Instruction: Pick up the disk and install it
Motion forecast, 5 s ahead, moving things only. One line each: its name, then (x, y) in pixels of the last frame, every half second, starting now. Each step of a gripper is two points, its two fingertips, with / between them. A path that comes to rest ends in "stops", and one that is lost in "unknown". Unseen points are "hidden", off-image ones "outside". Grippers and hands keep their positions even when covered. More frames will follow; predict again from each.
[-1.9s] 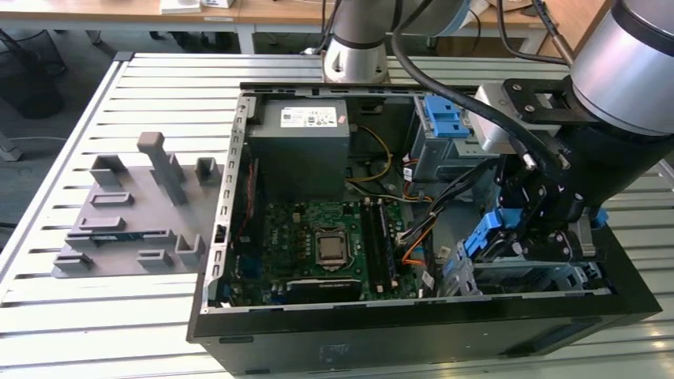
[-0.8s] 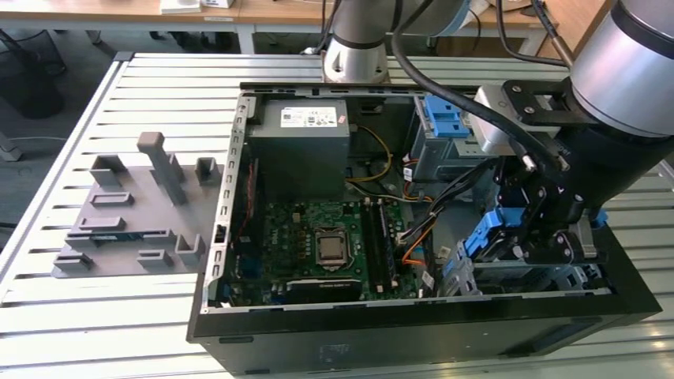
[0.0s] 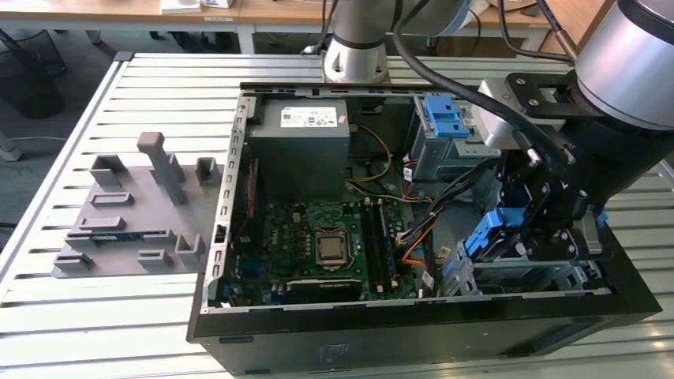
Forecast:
hard disk in blue caddy: (520, 245) (520, 246) (520, 246) (519, 246) (510, 254) (496, 265) stops
gripper: (500, 224)/(512, 253) (502, 221)/(514, 251) (503, 219)/(515, 249) (505, 216)/(518, 246) (507, 214)/(520, 244) (508, 213)/(520, 244) (508, 214)/(520, 244) (510, 224)/(514, 235) (512, 230)/(512, 230) stops

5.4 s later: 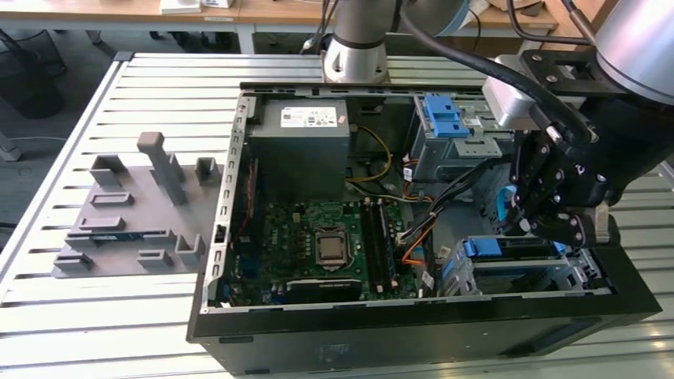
gripper: (513, 230)/(514, 230) (520, 229)/(520, 230) (525, 228)/(525, 229) (527, 223)/(527, 224) (532, 222)/(532, 222) (536, 222)/(536, 222) (542, 220)/(542, 220) (543, 215)/(543, 216) (541, 208)/(546, 219) stops

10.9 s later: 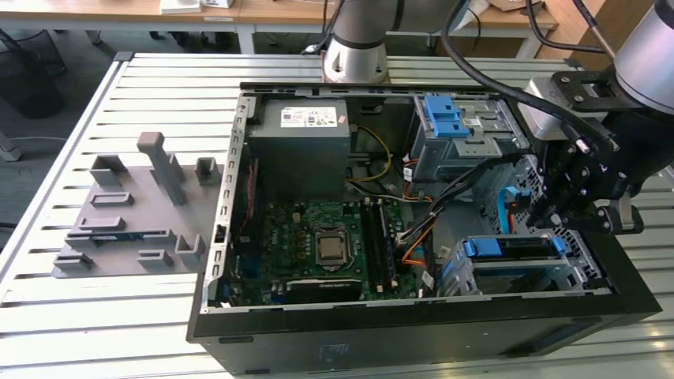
gripper: (541, 214)/(546, 225) (542, 215)/(546, 224) (544, 217)/(546, 222) (544, 220)/(547, 225) (544, 221)/(547, 226) (544, 227)/(547, 232) (541, 228)/(543, 233) stops

